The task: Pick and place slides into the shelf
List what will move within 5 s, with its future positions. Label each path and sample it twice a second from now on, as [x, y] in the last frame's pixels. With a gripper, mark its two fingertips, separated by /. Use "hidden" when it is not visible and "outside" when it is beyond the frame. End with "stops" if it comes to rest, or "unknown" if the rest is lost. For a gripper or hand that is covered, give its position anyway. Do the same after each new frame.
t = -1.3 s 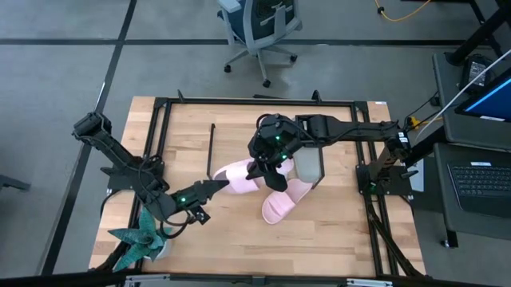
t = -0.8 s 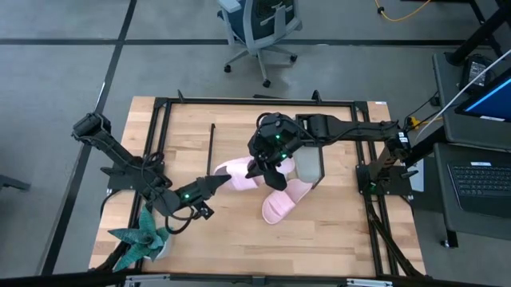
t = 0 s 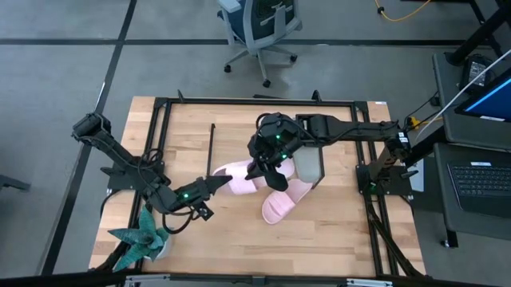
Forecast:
pink slide sandal: [252, 175] [252, 174] [252, 173] [252, 173] [252, 161] [251, 148] [248, 133] [245, 127] [248, 132] [251, 140] [252, 150]
robot's left gripper: [232, 177]/[232, 177] [232, 176]/[232, 176] [230, 173]/[230, 173] [230, 172]/[230, 172] [231, 162]/[231, 162] [227, 151]/[227, 151] [225, 138]/[225, 138] [228, 138]/[228, 138] [230, 143]/[230, 143] [232, 149]/[232, 149] [231, 158]/[231, 158]
robot's right gripper: [246, 180]/[246, 180] [246, 180]/[245, 178] [245, 178]/[243, 170] [250, 166]/[249, 159] [255, 180]/[255, 179] [259, 190]/[259, 190] [277, 199]/[277, 198] [282, 200]/[282, 199] stops

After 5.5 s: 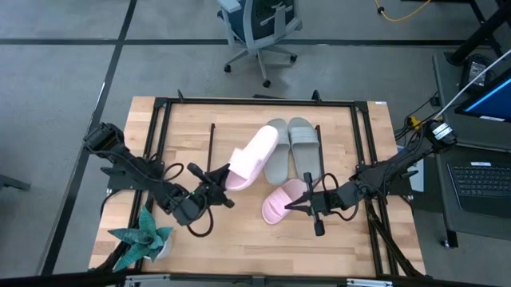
pink slide sandal: [252, 158] [250, 150] [248, 142] [246, 135] stops
robot's left gripper: [230, 165]/[230, 165] [226, 152]/[226, 152] [225, 142]/[225, 142] [227, 142]/[227, 142] [229, 135]/[229, 135] [226, 147]/[226, 147] [226, 146]/[226, 146] [229, 143]/[229, 143] stops
robot's right gripper: [285, 208]/[284, 207] [284, 208]/[284, 207] [284, 208]/[284, 206] [278, 184]/[278, 182] [269, 146]/[269, 145] [287, 129]/[285, 124] [263, 136]/[261, 130] [252, 141]/[251, 136] [250, 146]/[249, 141] [253, 148]/[251, 142] [256, 146]/[254, 139]

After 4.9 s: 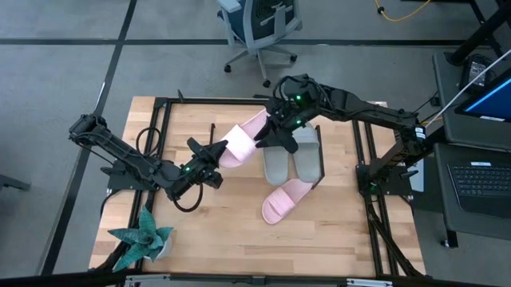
pink slide sandal: [247, 138] [248, 138] [249, 139] [249, 138] [248, 134] [249, 131] [253, 138] [255, 147] [248, 158] [245, 163] [246, 164]
robot's left gripper: [228, 142]/[228, 142] [229, 143]/[229, 143] [232, 140]/[232, 140] [231, 143]/[231, 143] [217, 147]/[217, 148] [217, 181]/[217, 181] [221, 171]/[221, 171] [215, 160]/[215, 160] stops
robot's right gripper: [256, 146]/[254, 140] [254, 146]/[252, 140] [250, 149]/[249, 144] [250, 147]/[250, 147] [256, 138]/[255, 137] [258, 137]/[257, 137] [265, 145]/[264, 145] [268, 156]/[267, 155] [257, 171]/[257, 170] [253, 173]/[253, 172] [254, 174]/[254, 173]

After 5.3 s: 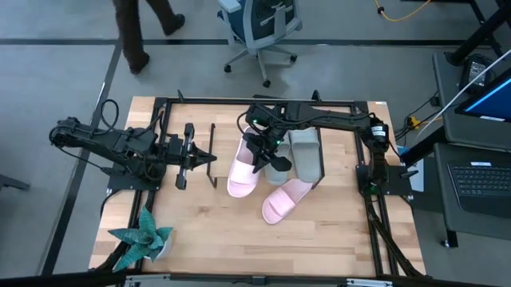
robot's right gripper: [253, 173]/[253, 172] [252, 170]/[252, 169] [253, 168]/[252, 166] [252, 167]/[251, 166] [253, 169]/[250, 163] [249, 163]/[245, 155] [245, 148]/[241, 139] [242, 157]/[240, 153] [224, 170]/[224, 170] [240, 163]/[240, 163] [255, 159]/[255, 158]

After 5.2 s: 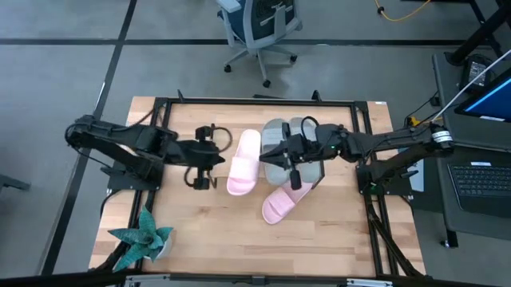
robot's left gripper: [225, 161]/[225, 161] [225, 169]/[225, 169] [229, 173]/[229, 173] [236, 172]/[236, 172] [238, 168]/[238, 168] [232, 164]/[232, 164] [235, 163]/[235, 163] [233, 160]/[233, 160] [229, 152]/[229, 152] [223, 153]/[223, 153] [226, 172]/[226, 172]
robot's right gripper: [259, 161]/[259, 159] [277, 161]/[277, 160] [281, 162]/[281, 162] [281, 163]/[281, 162] [281, 163]/[281, 162] [281, 164]/[281, 162] [281, 163]/[281, 162] [281, 164]/[281, 162] [280, 158]/[280, 156] [302, 158]/[302, 158] [302, 188]/[302, 187]

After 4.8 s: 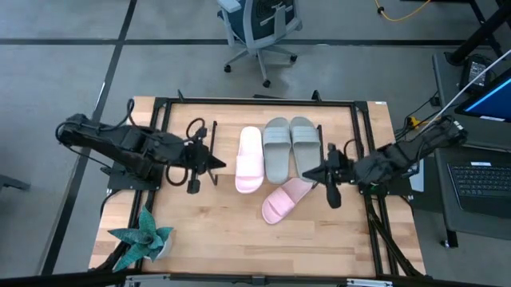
pink slide sandal: [287, 199] [287, 199] [287, 199] [287, 199] [287, 199] [287, 200] [286, 202] [286, 204] [285, 205] stops
robot's left gripper: [226, 165]/[226, 165] [228, 185]/[228, 185] [233, 195]/[233, 195] [233, 195]/[233, 195] [233, 195]/[233, 195] [233, 195]/[233, 195] [233, 195]/[233, 195] [233, 195]/[233, 195] [233, 195]/[233, 195] [233, 195]/[233, 195] [234, 190]/[234, 190]
robot's right gripper: [303, 176]/[303, 176] [305, 196]/[305, 196] [303, 202]/[303, 202] [298, 209]/[299, 206] [294, 207]/[297, 201] [292, 209]/[294, 204] [288, 215]/[290, 211] [288, 216]/[289, 211] [284, 217]/[286, 211] [282, 218]/[282, 217] [279, 220]/[279, 220]

